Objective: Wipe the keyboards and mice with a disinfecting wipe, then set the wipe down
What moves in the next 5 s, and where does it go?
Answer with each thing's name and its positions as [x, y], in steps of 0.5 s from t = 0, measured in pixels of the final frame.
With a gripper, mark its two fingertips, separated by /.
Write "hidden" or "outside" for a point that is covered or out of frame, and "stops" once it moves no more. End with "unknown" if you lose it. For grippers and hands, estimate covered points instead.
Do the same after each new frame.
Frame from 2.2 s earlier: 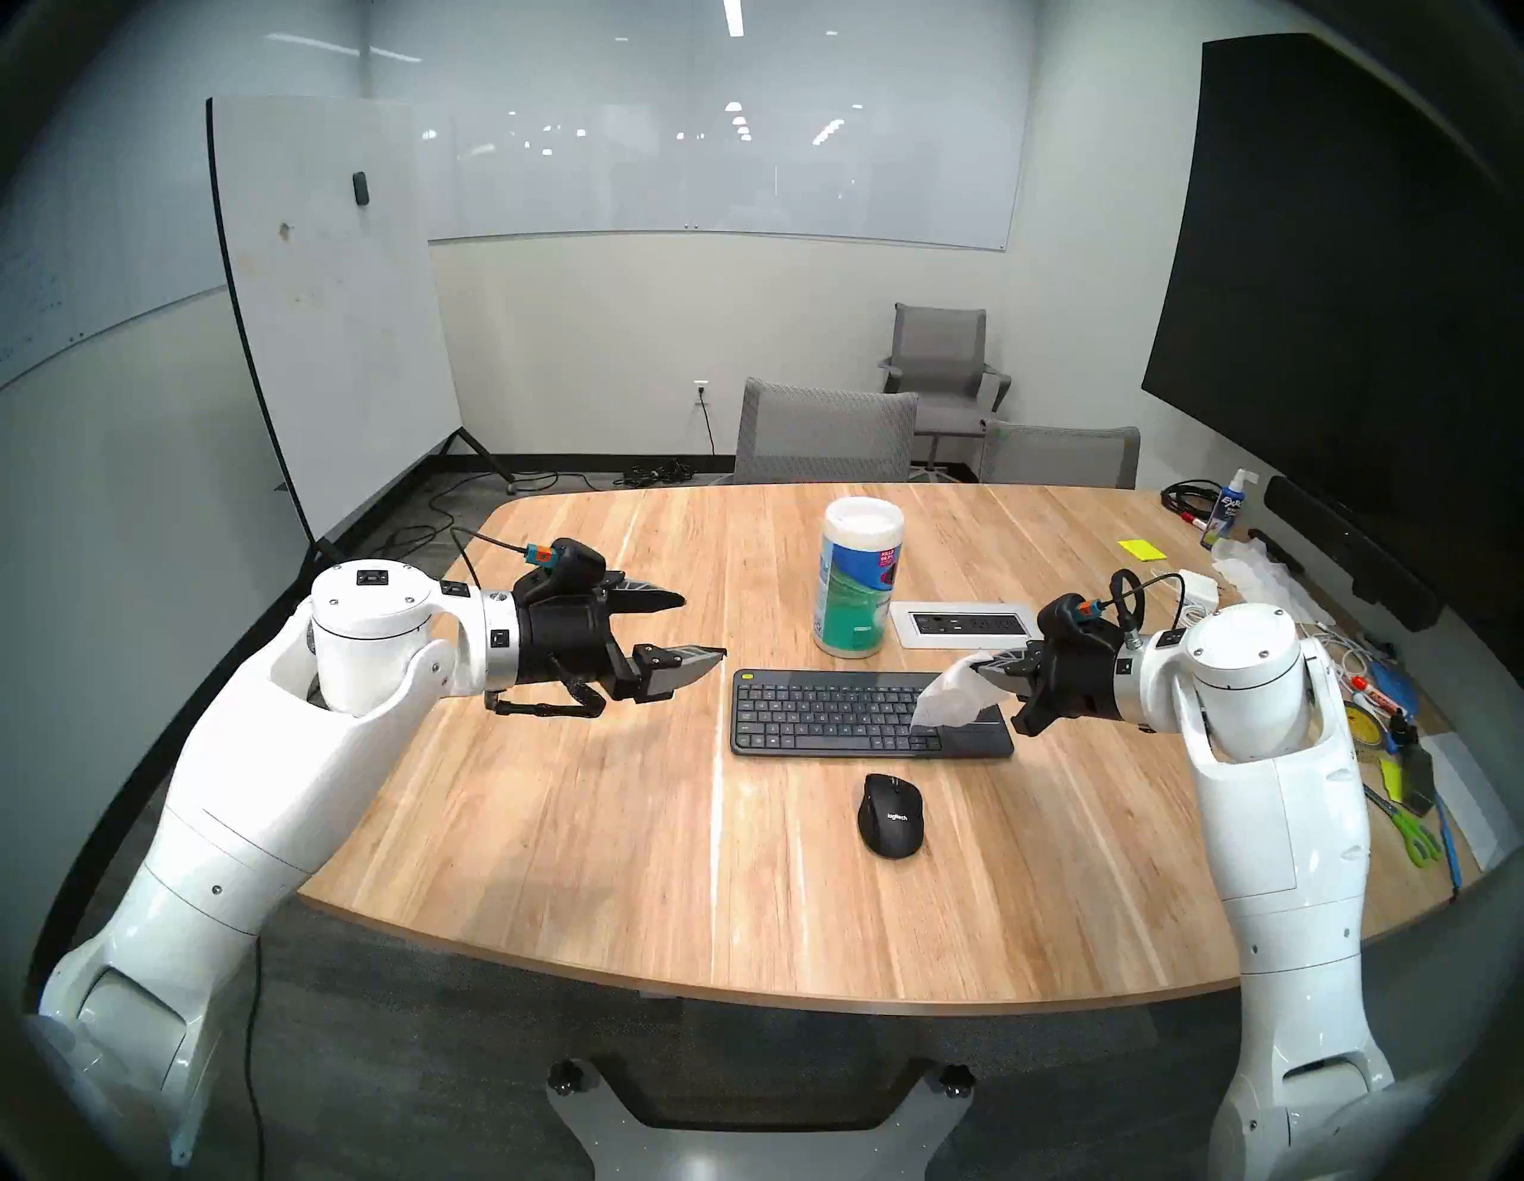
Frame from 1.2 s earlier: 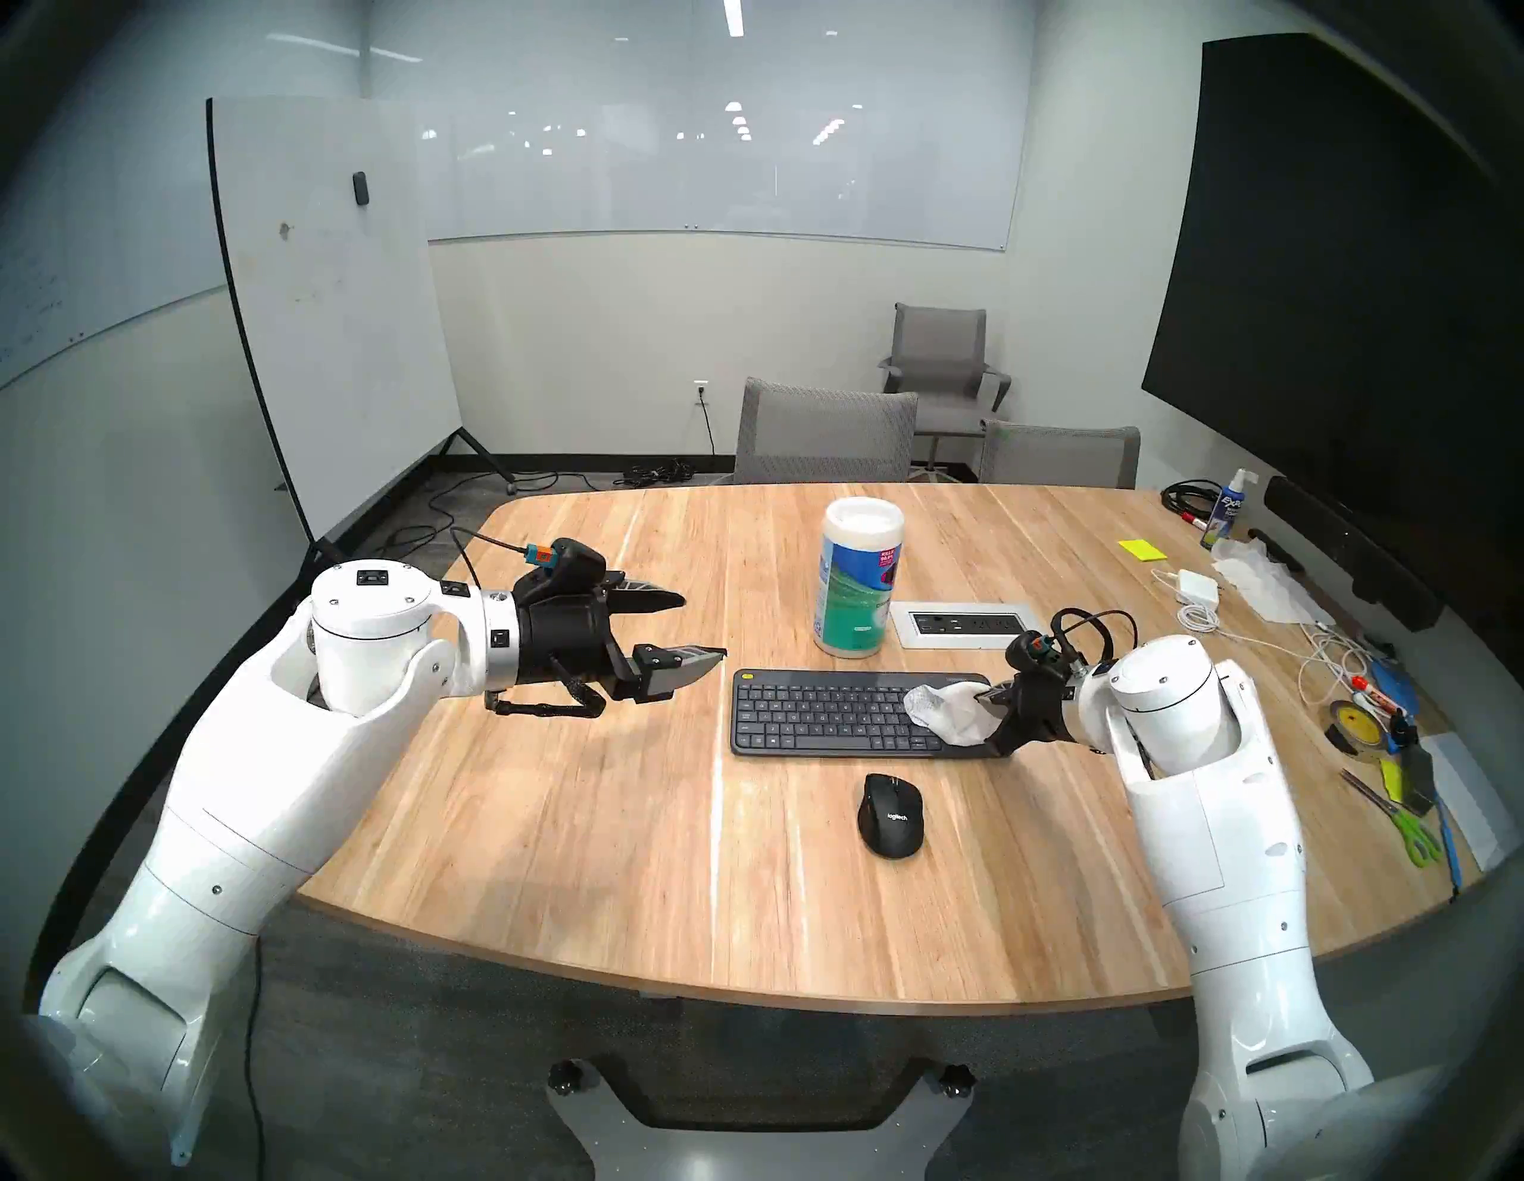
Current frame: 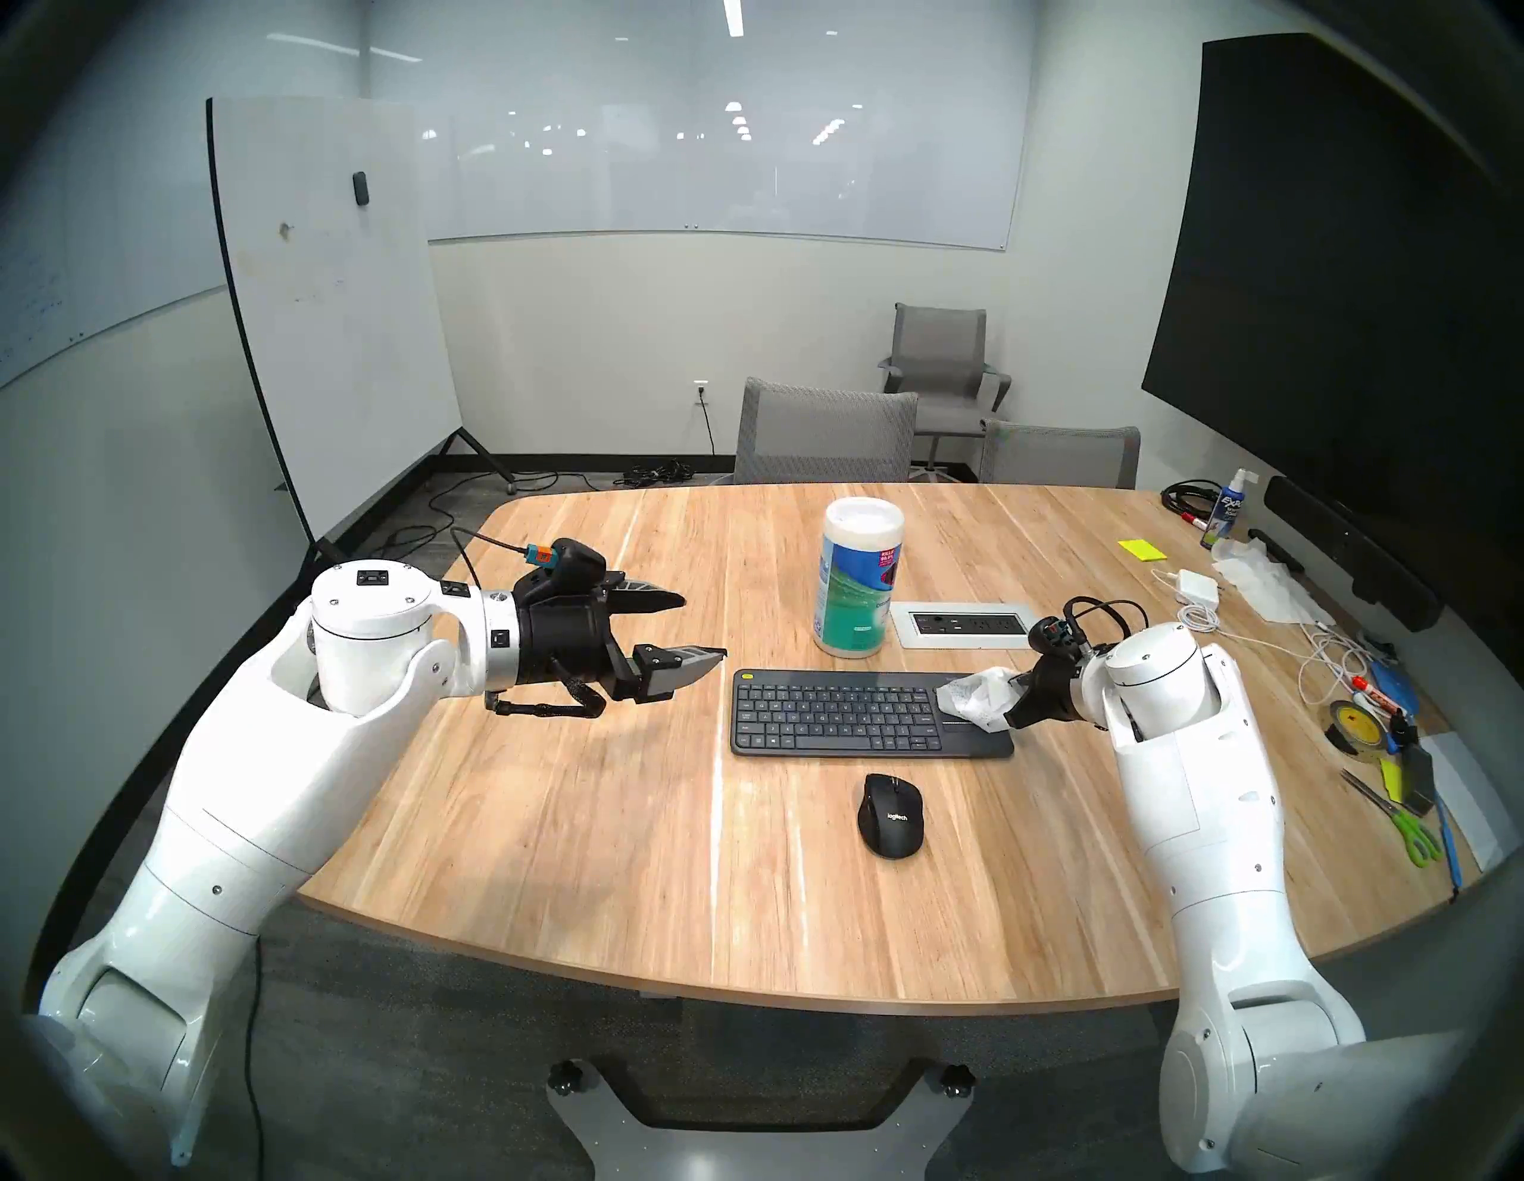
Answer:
white disinfecting wipe: [979, 698] [976, 708] [973, 718] [964, 725] [946, 728] [928, 731] [914, 734] [908, 737] [901, 740] [894, 742] [878, 745]
left gripper: [686, 600]/[726, 650] [686, 600]/[726, 650] [686, 600]/[726, 650] [686, 600]/[726, 650] [686, 600]/[726, 650] [686, 600]/[726, 650] [673, 599]/[713, 650] [642, 595]/[680, 649] [611, 591]/[647, 648] [584, 606]/[620, 661] [577, 611]/[612, 666]
right gripper: [1005, 679]/[1005, 686] [996, 701]/[996, 708] [987, 723]/[987, 730] [971, 736]/[971, 743] [944, 737]/[944, 744] [918, 738]/[918, 745] [900, 739]/[900, 746] [894, 742]/[894, 749] [887, 745]/[887, 752] [882, 749]/[882, 756] [868, 756]/[868, 763]

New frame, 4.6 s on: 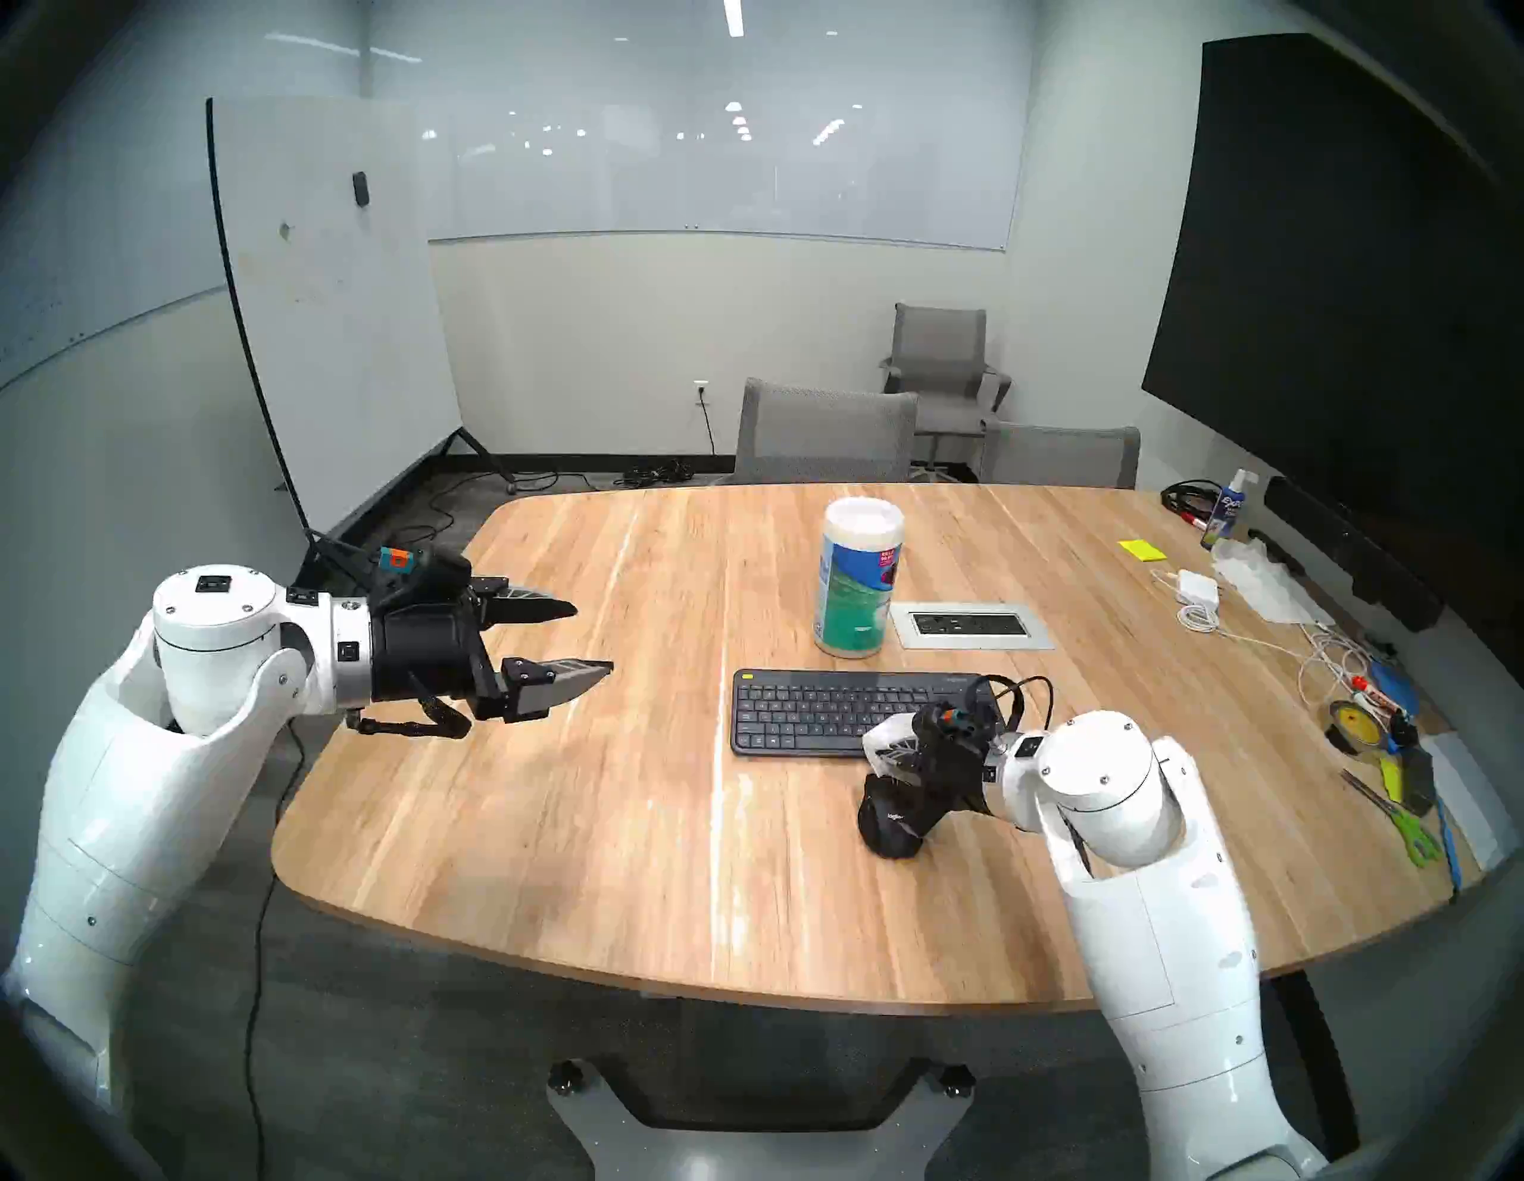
white disinfecting wipe: [893, 743] [874, 745] [858, 749] [843, 742] [817, 743] [787, 746] [769, 748] hidden hidden hidden hidden
right gripper: [881, 750]/[881, 757] [864, 757]/[864, 764] [845, 759]/[845, 766] [829, 739]/[829, 746] [800, 738]/[800, 745] [767, 744]/[767, 751] [746, 745]/[746, 752] [742, 738]/[742, 745] [743, 725]/[743, 732] [748, 704]/[748, 711] [758, 681]/[758, 689]

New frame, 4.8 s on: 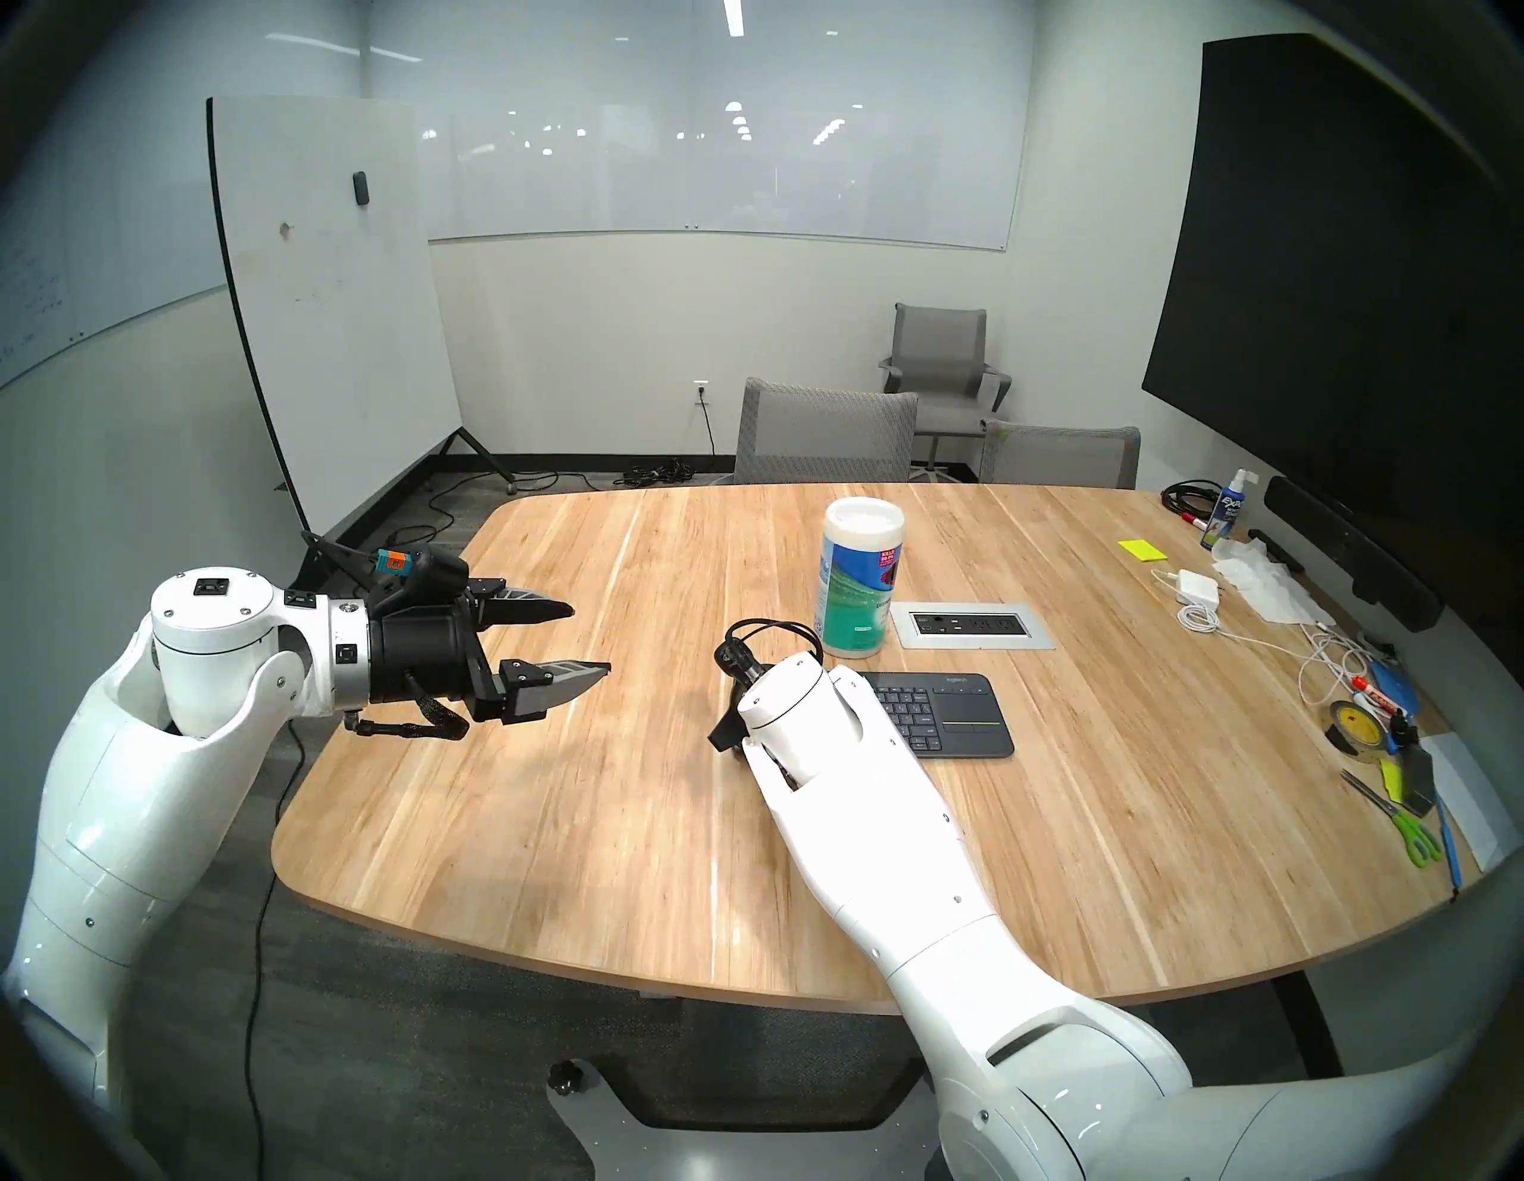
white disinfecting wipe: hidden hidden hidden [860, 683] [895, 677] [930, 669] [959, 659] [977, 656] [996, 653] [983, 656] [946, 678]
right gripper: [753, 688]/[753, 695] [767, 671]/[767, 679] [810, 664]/[810, 671] [860, 655]/[860, 662] [904, 647]/[904, 654] [938, 640]/[938, 647] [967, 630]/[967, 637] [981, 638]/[981, 645] [995, 646]/[995, 653] [981, 657]/[981, 664] [950, 679]/[950, 686]

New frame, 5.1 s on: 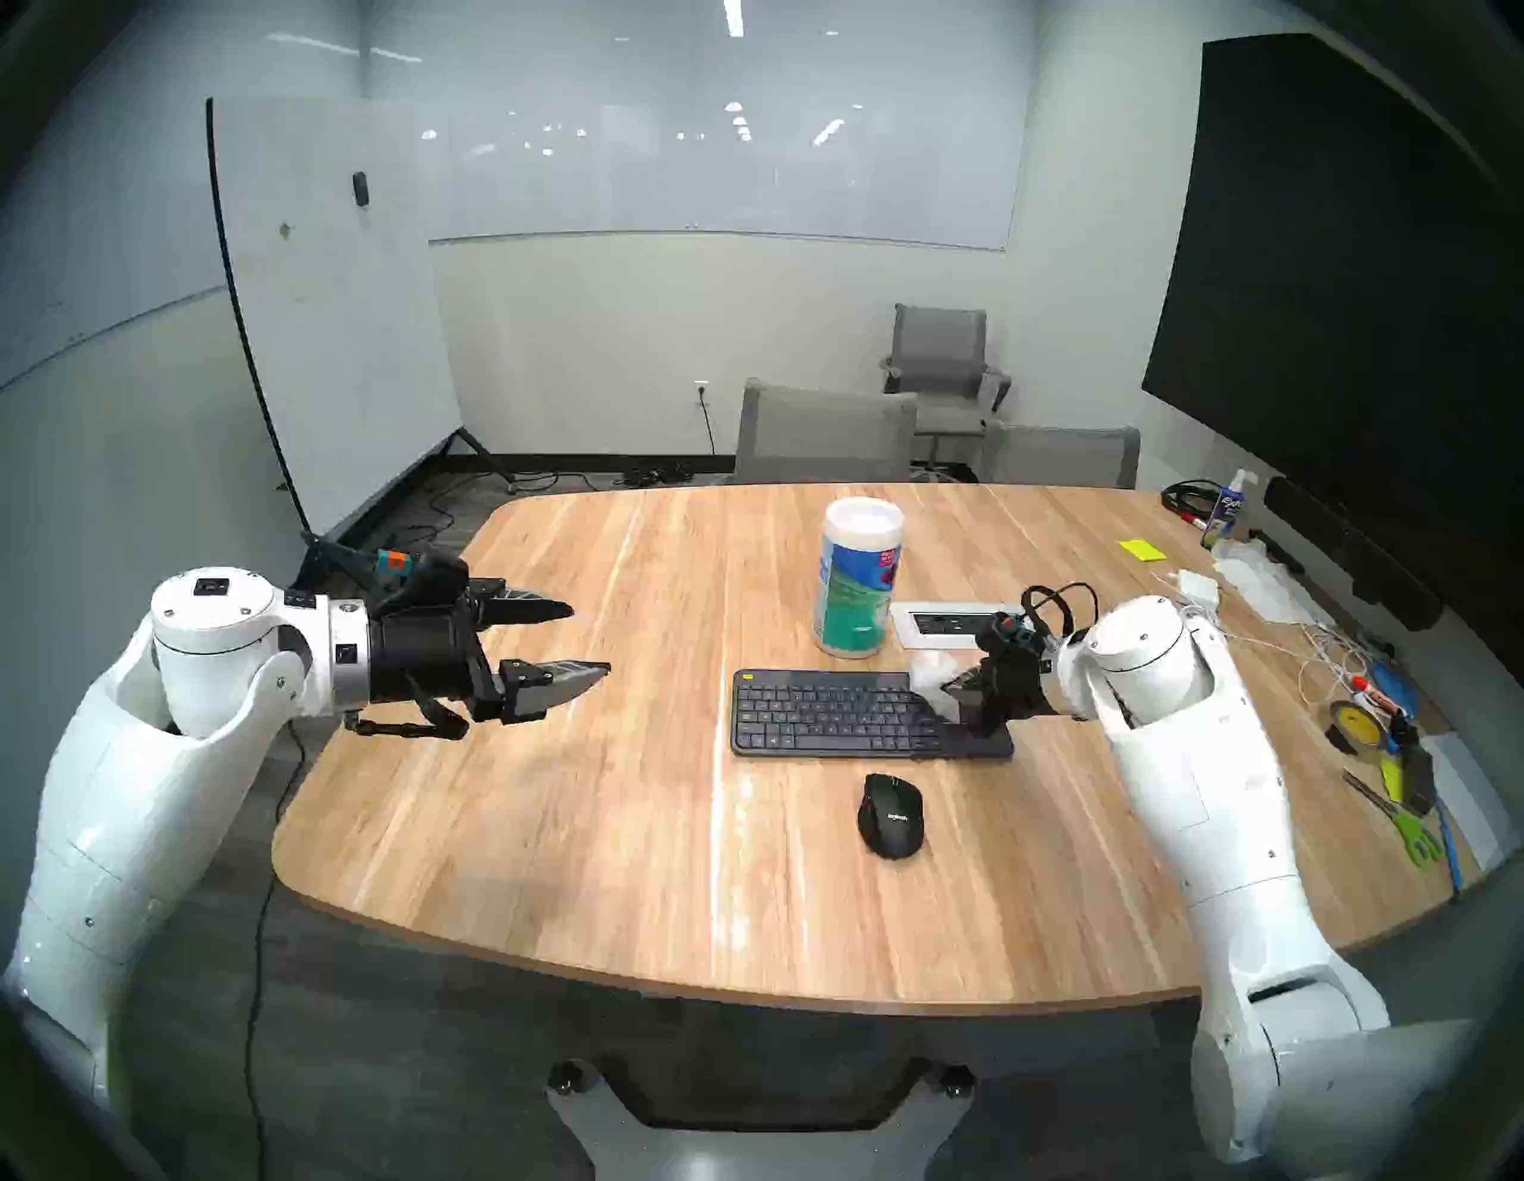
white disinfecting wipe: [938, 683] [892, 700] [845, 717] [831, 719] [819, 717] [821, 709] [841, 695] [864, 681] [848, 688] [836, 706] [852, 705]
right gripper: [943, 683]/[943, 691] [894, 692]/[894, 699] [845, 700]/[845, 707] [831, 705]/[831, 712] [822, 710]/[822, 717] [823, 697]/[823, 704] [844, 679]/[844, 686] [865, 663]/[865, 670] [848, 683]/[848, 691] [834, 709]/[834, 716] [863, 708]/[863, 715]

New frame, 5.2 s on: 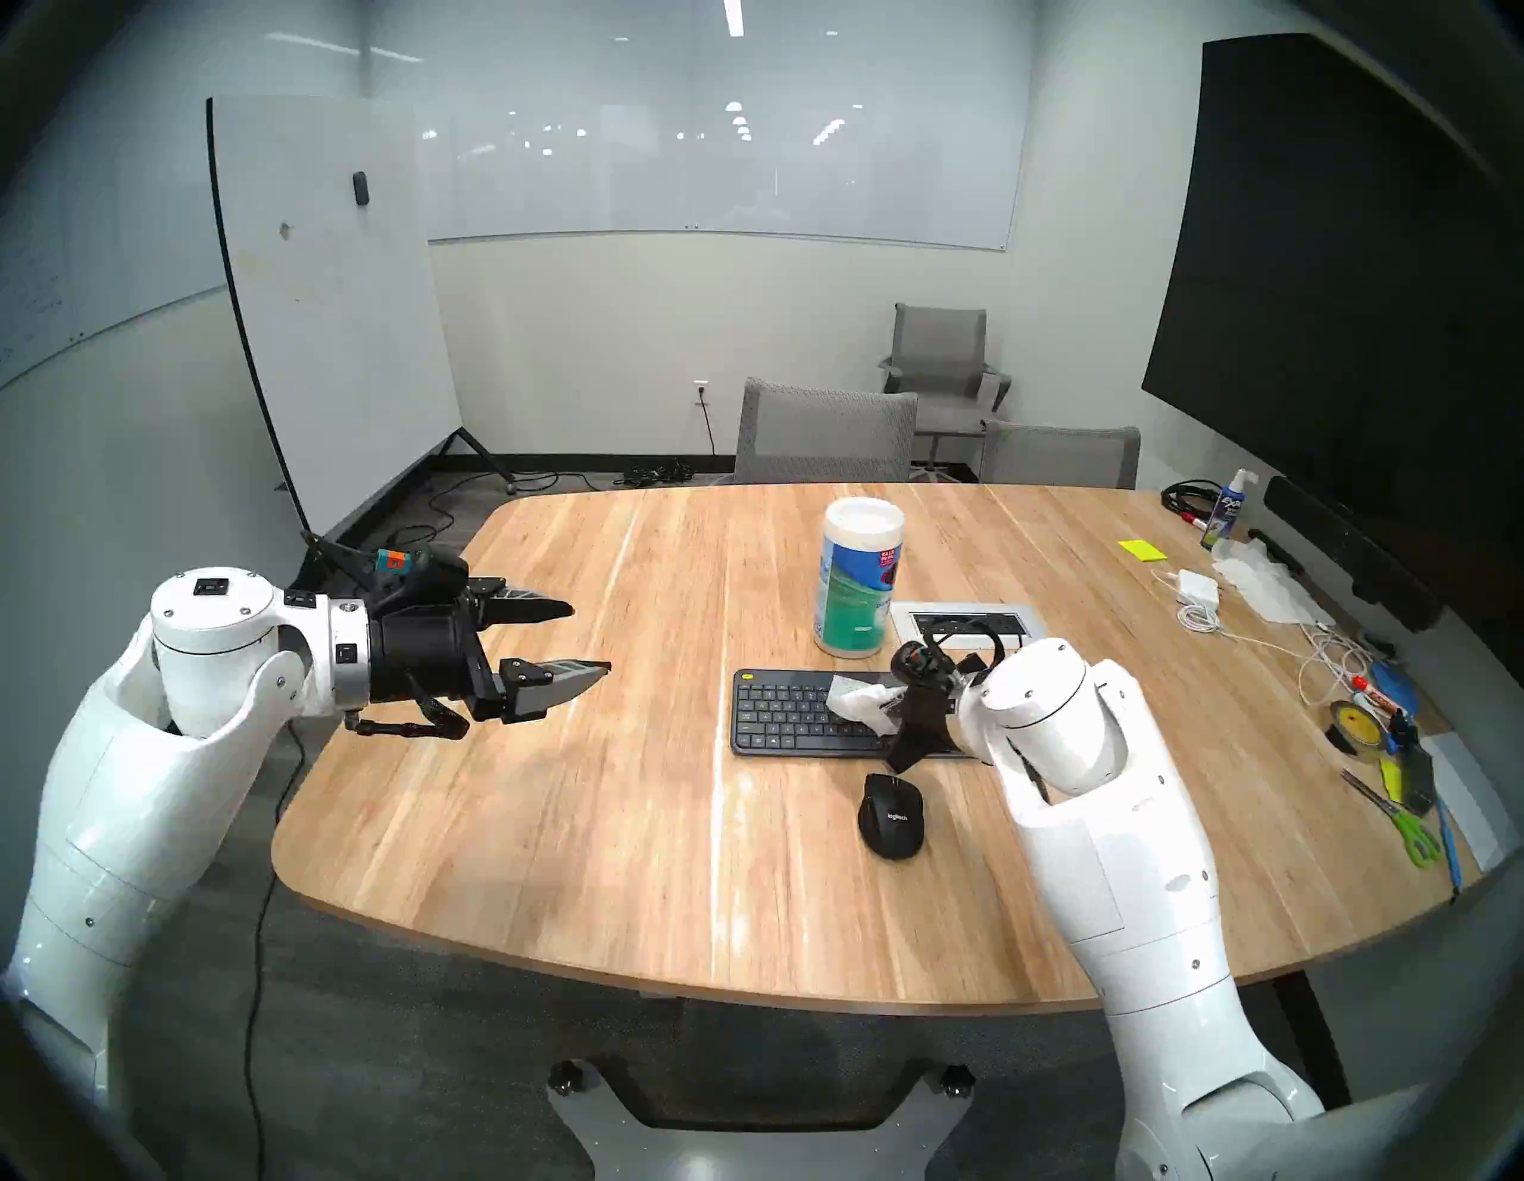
white disinfecting wipe: [862, 702] [916, 700] [968, 695] [1011, 681] [1029, 695] [1031, 719] [992, 753] [956, 786] [924, 804] [897, 814] [890, 811]
right gripper: [879, 705]/[879, 712] [947, 688]/[947, 695] [1010, 670]/[1010, 677] [1045, 651]/[1045, 658] [1067, 661]/[1067, 668] [1073, 681]/[1073, 689] [1034, 720]/[1034, 727] [995, 756]/[995, 763] [950, 777]/[950, 785] [909, 788]/[909, 795] [896, 781]/[896, 789]

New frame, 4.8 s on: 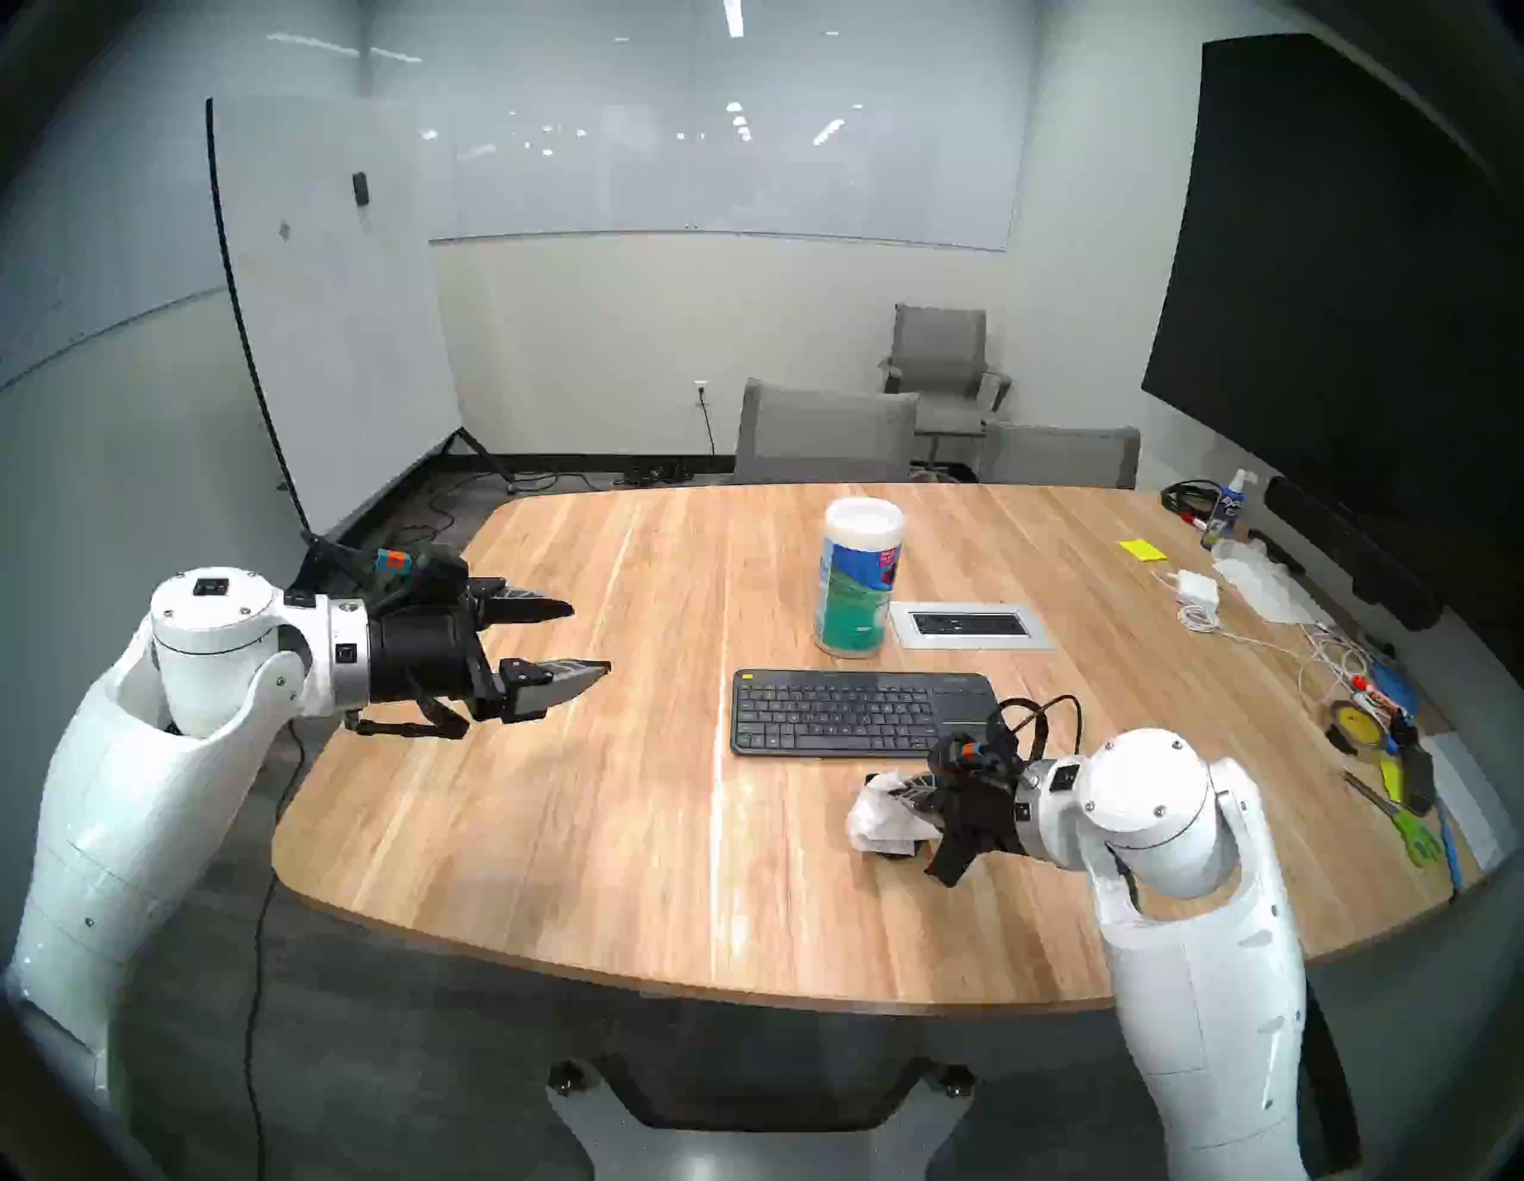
white disinfecting wipe: [886, 817] [895, 802] [898, 788] [895, 774] [870, 762] [849, 744] [844, 727] [872, 755] [886, 775] [881, 785] [876, 795]
right gripper: [891, 788]/[891, 795] [905, 771]/[905, 779] [904, 748]/[904, 755] [896, 727]/[896, 734] [863, 717]/[863, 725] [855, 706]/[855, 714] [886, 703]/[886, 710] [922, 741]/[922, 748] [936, 775]/[936, 782] [919, 800]/[919, 808] [903, 826]/[903, 833]

